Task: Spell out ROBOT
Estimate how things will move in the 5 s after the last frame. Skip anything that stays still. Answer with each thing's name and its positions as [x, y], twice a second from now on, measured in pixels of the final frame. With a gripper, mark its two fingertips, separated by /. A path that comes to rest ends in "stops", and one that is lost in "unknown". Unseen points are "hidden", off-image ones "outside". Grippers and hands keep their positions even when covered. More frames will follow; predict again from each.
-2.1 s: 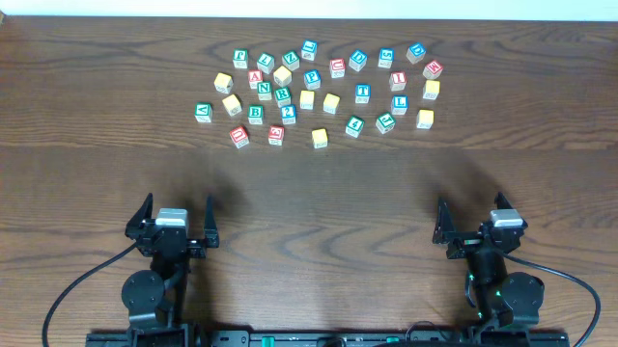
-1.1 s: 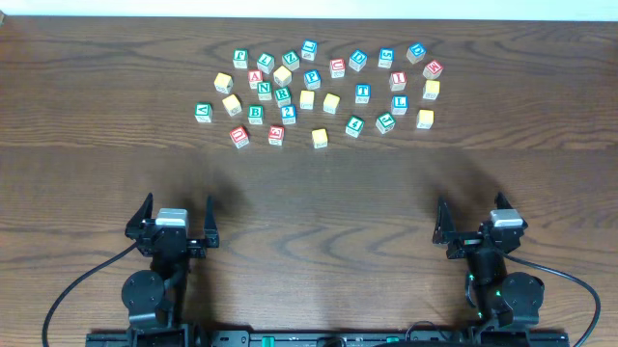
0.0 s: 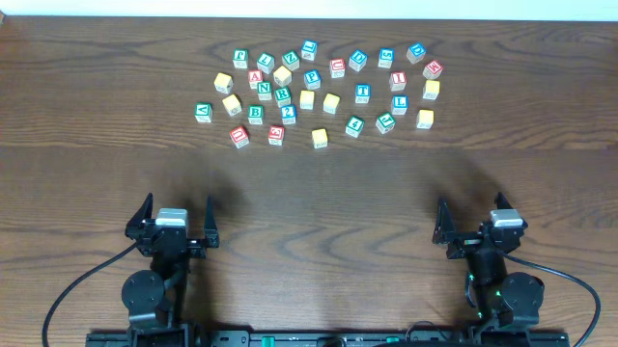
robot's left gripper: [152, 197]/[205, 198] [152, 197]/[205, 198] [156, 134]/[210, 140] [149, 94]/[204, 100] [154, 57]/[204, 57] [159, 76]/[208, 75] [145, 59]/[198, 55] [150, 69]/[201, 64] [144, 66]/[196, 60] [131, 75]/[185, 67] [159, 83]/[209, 78]
robot's right gripper: [442, 198]/[494, 194] [442, 198]/[494, 194] [441, 197]/[493, 192] [440, 111]/[491, 102] [423, 67]/[467, 63] [393, 63]/[435, 56] [347, 61]/[390, 58] [336, 69]/[376, 66] [335, 70]/[374, 68] [335, 86]/[373, 87] [337, 90]/[378, 91]

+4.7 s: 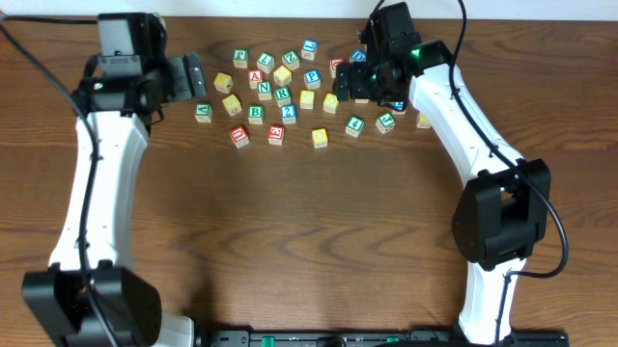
robot's left gripper: [142, 80]/[194, 73] [169, 77]/[218, 69] [247, 53]/[293, 52] [244, 64]/[289, 58] [242, 66]/[286, 57] [257, 81]/[286, 75] [266, 86]/[290, 81] [267, 84]/[290, 80] [261, 70]/[286, 67] [266, 70]/[291, 65] [269, 84]/[293, 80]
robot's right gripper: [335, 88]/[374, 89] [341, 92]/[383, 93] [396, 87]/[438, 96] stops

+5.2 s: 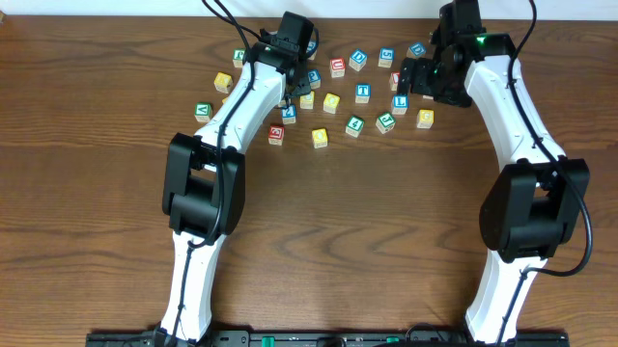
green R block: [283, 96] hidden hidden hidden [270, 92] [266, 139] hidden hidden hidden hidden hidden
robot's left gripper: [269, 87]/[293, 83] [270, 93]/[293, 89] [268, 93]/[288, 89] [270, 98]/[285, 95] [270, 82]/[281, 81] [246, 122]/[260, 121] [282, 177]/[294, 177] [285, 179]/[296, 179] [283, 180]/[299, 182] stops

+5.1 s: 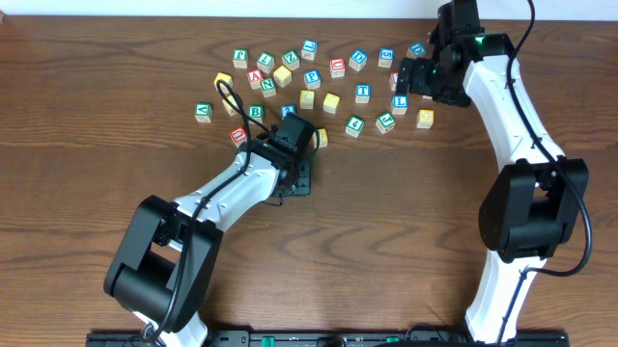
robot's left gripper: [282, 183]/[297, 184] [284, 183]/[297, 184] [286, 180]/[299, 182] [286, 180]/[298, 182] [279, 180]/[306, 183] [280, 181]/[304, 184] [283, 178]/[303, 181] [284, 177]/[302, 181] [280, 163]/[312, 169] [281, 153]/[314, 160] [250, 117]/[287, 120]

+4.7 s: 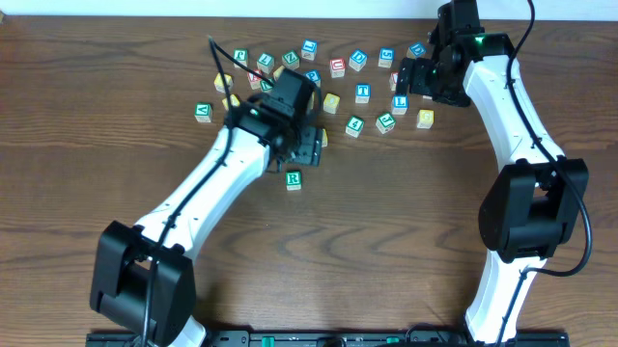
robot's left gripper: [277, 142]/[312, 149] [231, 104]/[269, 104] [211, 96]/[250, 93] [211, 94]/[251, 91] [212, 92]/[251, 89] [212, 92]/[251, 89] [212, 91]/[251, 88] [212, 89]/[251, 88] [198, 85]/[238, 84] [167, 90]/[207, 86] [167, 90]/[207, 86]
robot's right gripper: [399, 87]/[442, 95] [399, 87]/[442, 95] [399, 87]/[442, 95] [399, 87]/[442, 95] [399, 87]/[442, 95] [399, 87]/[442, 95] [399, 87]/[442, 95] [375, 94]/[417, 93] [338, 71]/[381, 65] [306, 127]/[338, 119] [310, 132]/[337, 126]

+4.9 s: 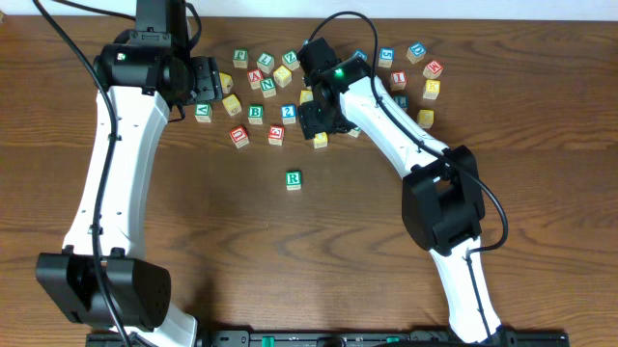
yellow O block: [320, 138] [320, 138] [320, 138] [320, 138] [320, 138] [321, 140] [327, 151] [323, 168] [315, 175] stops
robot's right gripper: [309, 131]/[337, 124] [301, 137]/[328, 130] [302, 138]/[331, 131] [306, 137]/[328, 132] [307, 136]/[327, 132] [312, 139]/[324, 136] [328, 152]/[335, 150] [317, 172]/[325, 170] [309, 175]/[318, 173] [306, 180]/[322, 177] [316, 156]/[339, 153]

